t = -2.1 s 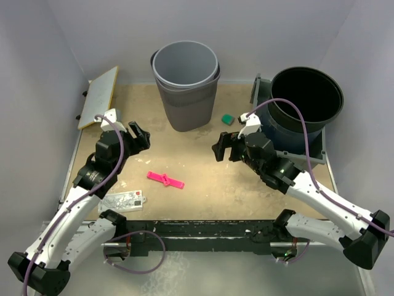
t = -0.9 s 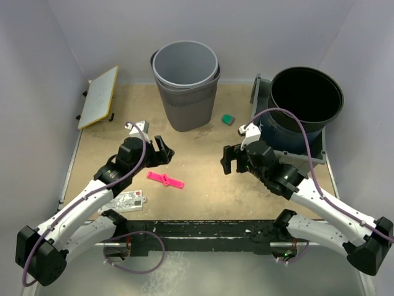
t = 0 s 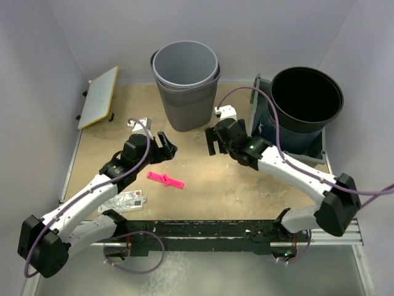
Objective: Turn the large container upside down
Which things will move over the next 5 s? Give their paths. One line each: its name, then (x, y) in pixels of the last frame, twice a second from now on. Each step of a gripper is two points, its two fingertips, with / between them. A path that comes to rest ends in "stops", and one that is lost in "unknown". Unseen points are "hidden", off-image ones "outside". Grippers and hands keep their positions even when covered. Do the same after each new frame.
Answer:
light grey round bin: (185, 80) (185, 80) (185, 80) (185, 80) (185, 80) (181, 87) (186, 101) (187, 101) (184, 88) (151, 83) (127, 84)
grey slatted square bin: (187, 89) (187, 89) (187, 89) (187, 89) (186, 89) (182, 96) (191, 113) (196, 121) (199, 123) (199, 124) (197, 129)
black round bin: (303, 104) (318, 105) stops
dark blue round bin: (293, 121) (306, 122) stops
grey plastic crate: (288, 125) (296, 127) stops
robot's left gripper: (160, 151)/(175, 148) (154, 144)/(171, 140) (157, 71)/(179, 69) (190, 70)/(209, 76) (203, 76)/(212, 79) (206, 77)/(207, 77) (219, 99)/(220, 99) (213, 94)/(214, 94) (189, 61)/(191, 61) (128, 53)/(129, 53) (110, 55)/(112, 55)
robot's right gripper: (213, 144)/(235, 138) (238, 141)/(260, 140) (215, 127)/(235, 122) (219, 139)/(239, 136) (223, 148)/(243, 145) (223, 148)/(244, 145) (222, 148)/(243, 145) (230, 140)/(251, 138) (228, 127)/(249, 125) (222, 115)/(243, 114) (231, 112)/(231, 112)

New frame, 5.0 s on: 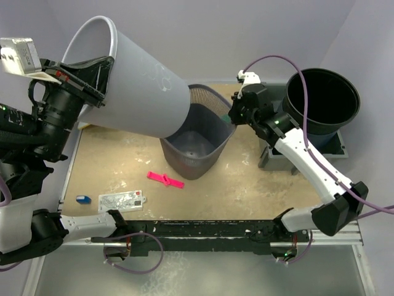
light grey round bin: (126, 83) (140, 99) (186, 133) (215, 157) (219, 169) (220, 185) (225, 191) (215, 185) (206, 170) (192, 155) (187, 162)
grey slatted square bin: (197, 131) (188, 87) (191, 83) stops
pink plastic strip: (166, 180) (166, 180) (161, 182) (159, 183) (159, 183) (159, 183) (159, 183) (158, 183) (155, 182) (154, 182) (143, 187)
robot's left gripper: (110, 55)/(112, 55) (110, 62)/(111, 62) (160, 89)/(161, 89) (182, 104)/(182, 104) (180, 128)/(190, 129) (178, 159)/(193, 159) (189, 169)/(198, 167) (184, 163)/(191, 161) (171, 148)/(179, 145) (175, 113)/(182, 110) (198, 118)/(203, 116)
robot's right gripper: (231, 112)/(232, 112) (223, 80)/(224, 80) (218, 72)/(239, 73) (230, 72)/(255, 73) (235, 114)/(259, 110) (252, 151)/(273, 150) (257, 175)/(264, 176) (250, 166)/(254, 167) (236, 148)/(239, 149) (232, 146)/(234, 148) (220, 166)/(225, 168)

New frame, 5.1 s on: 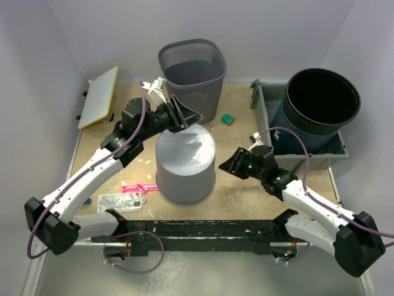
light grey round bin: (185, 164) (185, 164) (183, 162) (170, 155) (163, 151) (152, 144) (139, 133) (137, 131) stops
robot's left gripper: (198, 118)/(203, 116) (177, 112)/(188, 114) (167, 116)/(180, 118) (164, 119)/(179, 120) (169, 133)/(182, 139) (197, 164)/(209, 173) (166, 142)/(181, 145) (183, 109)/(197, 111) (180, 83)/(196, 81) (166, 98)/(180, 96) (161, 95)/(176, 92)
robot's right gripper: (220, 166)/(226, 169) (217, 181)/(225, 179) (204, 190)/(212, 187) (179, 180)/(188, 175) (203, 181)/(215, 176) (221, 180)/(234, 177) (226, 180)/(240, 178) (204, 168)/(217, 165) (207, 167)/(221, 165) stops

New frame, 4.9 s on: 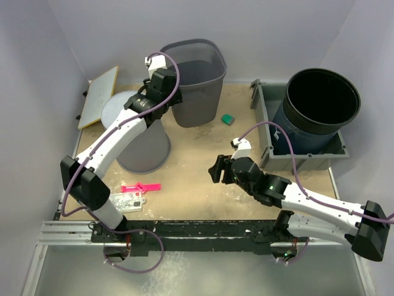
light grey round bin: (136, 131) (136, 131) (135, 132) (122, 145) (122, 145) (122, 145) (122, 145) (111, 144) (101, 145) stops
grey slatted square bin: (192, 81) (192, 81) (189, 82) (171, 91) (177, 94) (187, 93) (187, 93) (187, 93) (187, 93) (187, 93) (189, 97)
robot's left gripper: (161, 97)/(176, 94) (150, 74)/(164, 69) (152, 92)/(165, 88) (141, 106)/(155, 103) (162, 102)/(180, 102) (174, 102)/(194, 105) (157, 112)/(176, 112) (145, 118)/(163, 116) (123, 133)/(140, 128) (128, 123)/(145, 119) (120, 127)/(136, 121)
robot's right gripper: (210, 170)/(223, 168) (210, 170)/(224, 168) (211, 169)/(225, 168) (211, 170)/(225, 168) (212, 169)/(226, 167) (213, 168)/(227, 166) (215, 166)/(230, 164) (214, 168)/(229, 165) (195, 146)/(214, 135) (153, 107)/(173, 92) (169, 102)/(170, 101)

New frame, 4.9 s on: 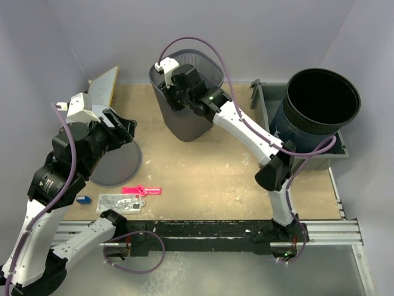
grey slatted square bin: (187, 93) (198, 113) (205, 134) (193, 147) (189, 149) (191, 147) (194, 145) (191, 133) (190, 122) (200, 118) (202, 119)
robot's left gripper: (118, 127)/(135, 121) (138, 127)/(154, 123) (158, 122)/(172, 119) (153, 121)/(169, 118) (143, 131)/(162, 129) (148, 136)/(167, 135) (157, 134)/(174, 132) (154, 116)/(171, 113) (162, 97)/(178, 95) (183, 97)/(196, 96) (187, 97)/(199, 95)
robot's right gripper: (167, 102)/(172, 99) (189, 114)/(189, 114) (220, 131)/(220, 131) (222, 150)/(228, 151) (222, 150)/(231, 152) (225, 148)/(229, 148) (229, 149)/(230, 150) (224, 146)/(226, 146) (220, 151)/(222, 152) (215, 164)/(218, 165) (216, 167)/(219, 169)

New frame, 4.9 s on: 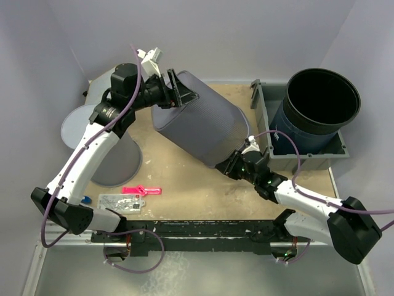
grey slatted square bin: (201, 119) (208, 122) (214, 122) (212, 120) (187, 96) (181, 90) stops
black round bin: (319, 105) (319, 105) (319, 105) (319, 105) (319, 105) (319, 105) (319, 105) (319, 105) (319, 106) (331, 92) (315, 80)
robot's left gripper: (186, 97)/(198, 96) (202, 103)/(213, 101) (198, 107)/(212, 106) (160, 106)/(178, 109) (154, 116)/(172, 118) (150, 111)/(168, 113) (172, 117)/(187, 120) (190, 131)/(204, 134) (230, 130)/(243, 131) (263, 133)/(273, 131) (261, 135)/(271, 134)
robot's right gripper: (216, 167)/(219, 168) (212, 169)/(215, 170) (210, 168)/(216, 170) (227, 159)/(240, 160) (183, 127)/(197, 124) (193, 104)/(215, 96) (262, 70)/(292, 69) (282, 91)/(295, 91) (287, 92)/(287, 92) (300, 78)/(300, 78) (323, 59)/(323, 59)

